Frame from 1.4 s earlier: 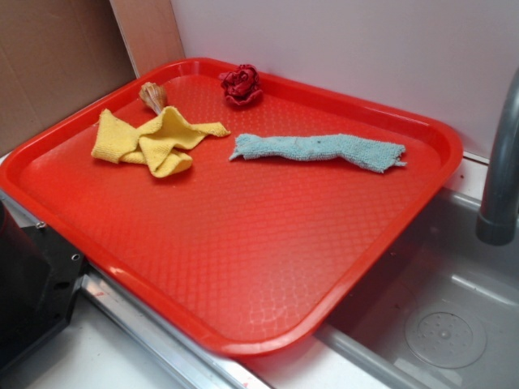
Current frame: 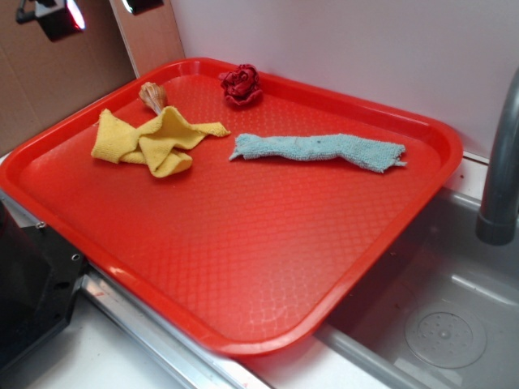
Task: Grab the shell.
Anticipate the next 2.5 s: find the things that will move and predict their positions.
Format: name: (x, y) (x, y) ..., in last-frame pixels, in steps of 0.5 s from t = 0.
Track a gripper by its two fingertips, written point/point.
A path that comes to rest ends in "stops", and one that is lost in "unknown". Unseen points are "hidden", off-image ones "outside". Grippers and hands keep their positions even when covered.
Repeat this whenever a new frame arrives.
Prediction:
tan spiral seashell: (154, 99) (154, 99) (154, 99) (153, 83) (151, 55) (149, 28)
robot's right gripper: (77, 33)/(141, 11) (119, 78)/(169, 59) (123, 103)/(169, 87) (133, 107)/(166, 94) (134, 94)/(167, 87) (149, 43)/(188, 41)

